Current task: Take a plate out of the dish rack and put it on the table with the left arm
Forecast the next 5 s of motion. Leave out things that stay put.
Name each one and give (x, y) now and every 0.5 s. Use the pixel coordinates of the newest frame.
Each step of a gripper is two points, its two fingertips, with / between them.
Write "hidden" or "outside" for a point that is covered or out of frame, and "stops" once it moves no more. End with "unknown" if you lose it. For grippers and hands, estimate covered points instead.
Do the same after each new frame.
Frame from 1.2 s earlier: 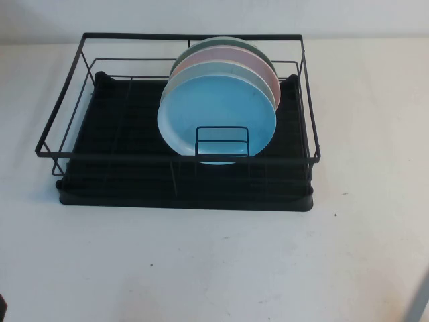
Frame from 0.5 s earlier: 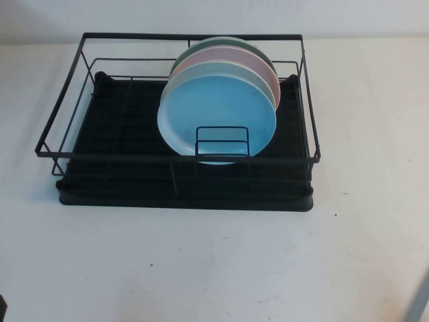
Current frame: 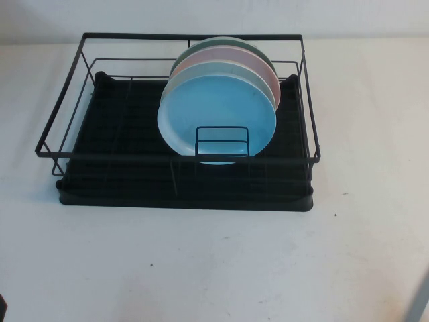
blue plate: (217, 119) (217, 119) (217, 119) (217, 119) (217, 119) (217, 119) (217, 119) (217, 119) (218, 117) (211, 74) (196, 131)
robot's left gripper: outside outside outside outside (13, 143)/(13, 143) (124, 86)/(138, 109) (194, 72)/(203, 101) (197, 68)/(206, 94) (200, 74)/(201, 76) (187, 18)/(187, 19) outside

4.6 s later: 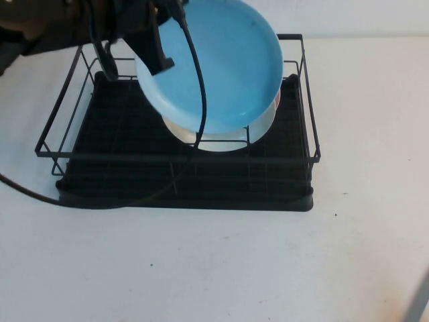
blue plate: (209, 63) (192, 148) (175, 234) (170, 272) (174, 276) stops
robot's left gripper: outside (128, 5)/(128, 5) (86, 191)/(86, 191) (113, 254)/(113, 254) (117, 262)/(126, 261) (105, 209)/(128, 208) (42, 183)/(42, 183) (65, 286)/(65, 286) (29, 282)/(29, 282) (1, 303)/(2, 303) (24, 314)/(24, 315)

